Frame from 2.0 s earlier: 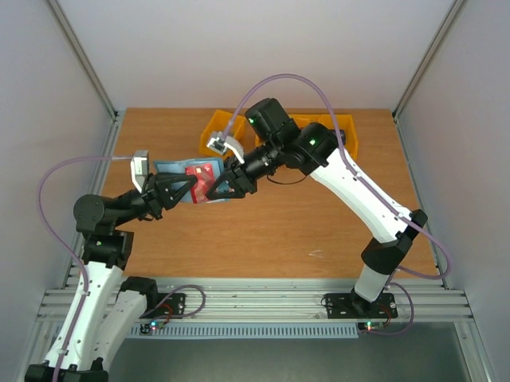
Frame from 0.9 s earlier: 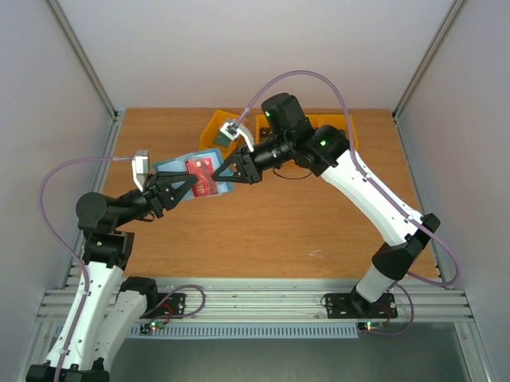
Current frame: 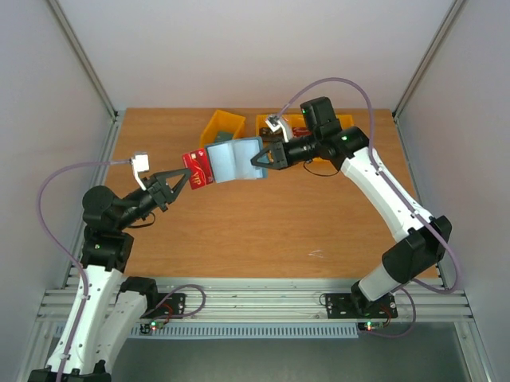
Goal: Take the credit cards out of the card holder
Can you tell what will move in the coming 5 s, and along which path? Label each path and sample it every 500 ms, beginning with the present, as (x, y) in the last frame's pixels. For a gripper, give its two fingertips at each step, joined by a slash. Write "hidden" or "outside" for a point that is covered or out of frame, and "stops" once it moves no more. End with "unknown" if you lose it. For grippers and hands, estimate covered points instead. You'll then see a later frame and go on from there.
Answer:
red credit card: (198, 169) (195, 168) (194, 167) (192, 163) (189, 161) (204, 169) (210, 181) (207, 184) (203, 192) (191, 185) (173, 146)
blue card holder: (236, 160) (244, 214) (251, 220) stops
robot's left gripper: (189, 170)/(189, 170) (186, 169)/(186, 169) (185, 169)/(185, 169) (183, 164)/(183, 164) (182, 163)/(182, 163) (163, 170)/(186, 193) (186, 170)/(193, 172) (196, 181)/(196, 181) (186, 191)/(186, 191) (181, 197)/(181, 198) (161, 151)/(161, 151)
robot's right gripper: (252, 163)/(252, 163) (254, 211)/(254, 211) (269, 202)/(280, 199) (212, 188)/(214, 173) (199, 179)/(199, 179) (220, 176)/(220, 176) (223, 196)/(223, 196) (223, 196)/(223, 196) (234, 192)/(237, 175) (202, 207)/(197, 186) (199, 150)/(213, 136)

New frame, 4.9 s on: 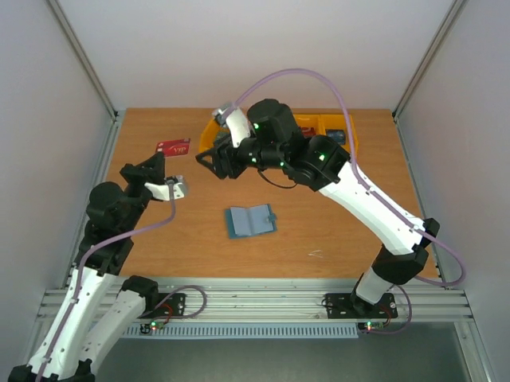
red credit card: (173, 148) (171, 134) (183, 130) (216, 159) (217, 175) (208, 157) (203, 147) (202, 145) (239, 123) (285, 104) (295, 120)
robot's left gripper: (161, 154)/(162, 155) (160, 141)/(160, 141) (161, 139)/(172, 155) (191, 165)/(206, 196) (204, 169)/(205, 173) (195, 155)/(196, 155) (193, 145)/(193, 145) (193, 145)/(193, 145) (187, 152)/(190, 142) (151, 177)/(174, 168) (138, 205)/(165, 195)
robot's right gripper: (200, 161)/(212, 142) (176, 138)/(188, 133) (186, 131)/(186, 131) (225, 161)/(225, 161) (223, 175)/(223, 175) (228, 183)/(227, 161) (206, 158)/(200, 148) (201, 150)/(199, 148) (210, 140)/(210, 140) (302, 112)/(302, 112) (305, 121)/(305, 121)

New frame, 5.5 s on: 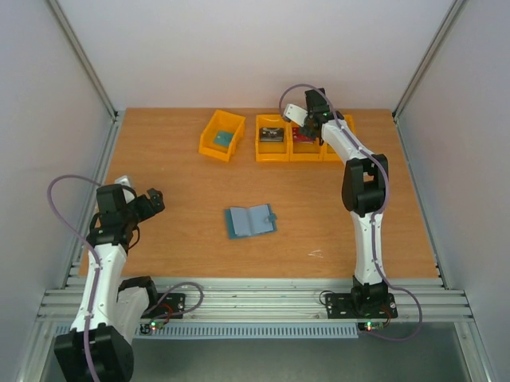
red credit card: (304, 136) (304, 139) (304, 141) (304, 143) (304, 147) stops
robot's left gripper: (134, 206)/(160, 194) (135, 206)/(161, 193) (135, 205)/(161, 193) (135, 204)/(161, 192) (135, 203)/(161, 191) (134, 204)/(160, 193) (124, 205)/(152, 194) (126, 201)/(156, 195) (118, 198)/(147, 189) (126, 177)/(155, 170) (140, 178)/(168, 174)
robot's right gripper: (305, 123)/(305, 123) (302, 128)/(302, 128) (303, 137)/(302, 127) (305, 143)/(302, 119) (306, 139)/(306, 114) (300, 111)/(318, 88) (337, 132)/(368, 122) (345, 182)/(375, 178) (334, 185)/(361, 180) (333, 177)/(360, 171) (332, 178)/(359, 172)

